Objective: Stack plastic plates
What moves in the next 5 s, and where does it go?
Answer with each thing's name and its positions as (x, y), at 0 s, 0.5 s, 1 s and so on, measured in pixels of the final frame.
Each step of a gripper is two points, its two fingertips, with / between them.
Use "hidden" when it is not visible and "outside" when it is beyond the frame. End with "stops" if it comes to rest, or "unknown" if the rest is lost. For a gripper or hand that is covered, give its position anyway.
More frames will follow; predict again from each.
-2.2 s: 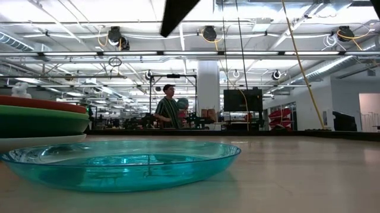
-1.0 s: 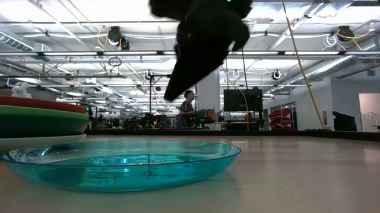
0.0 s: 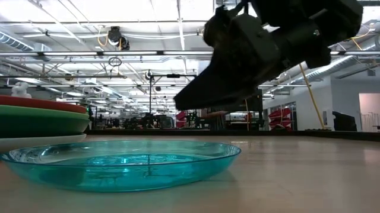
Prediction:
translucent blue plastic plate: (121, 164) (121, 164) (120, 165) (119, 166) (111, 129) (100, 83) (82, 73) (62, 72) (50, 71) hidden hidden
robot's right gripper: (172, 99)/(174, 105) (148, 124)/(152, 126) (149, 145)/(154, 146) (149, 145)/(152, 146) (148, 142)/(149, 142) (139, 109)/(140, 109) (115, 66)/(115, 67) (102, 56)/(102, 56) (78, 81)/(78, 81) (73, 90)/(73, 91) (69, 87)/(77, 93)

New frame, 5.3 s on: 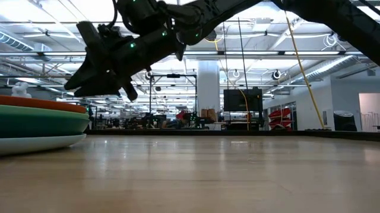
translucent orange plastic plate: hidden hidden hidden hidden hidden hidden hidden (379, 139) (343, 109) (252, 70) (166, 53)
robot's right gripper: (63, 84)/(72, 91) (76, 88)/(86, 95) (174, 88)/(180, 92) (307, 91)/(305, 90) outside outside outside outside (342, 91)/(342, 91) (247, 41)/(247, 41) (154, 23)/(154, 23)

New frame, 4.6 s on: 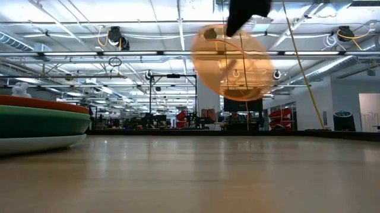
translucent orange plastic plate: (232, 63) (149, 51) (66, 40) (33, 59) hidden hidden hidden hidden hidden hidden hidden
robot's left gripper: outside outside outside outside outside outside outside outside outside outside (111, 26)/(112, 23)
robot's right gripper: (228, 36)/(228, 37) (144, 25)/(144, 26) (83, 33)/(83, 33) (71, 75)/(70, 75) (73, 86)/(71, 83) (80, 82)/(76, 70) (130, 94)/(127, 87) (192, 76)/(188, 73) (222, 52)/(219, 51) (274, 29)/(272, 31) (301, 21)/(298, 23)

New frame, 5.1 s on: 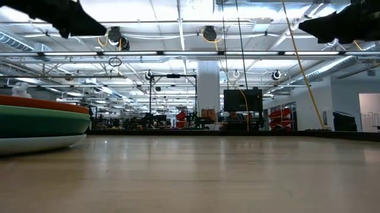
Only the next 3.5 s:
robot's left gripper: (106, 31)/(107, 29) (92, 55)/(93, 52) (97, 62)/(97, 58) stops
robot's right gripper: (305, 22)/(301, 24) (302, 29)/(300, 30) (297, 45)/(297, 46) (296, 57)/(296, 57) stops

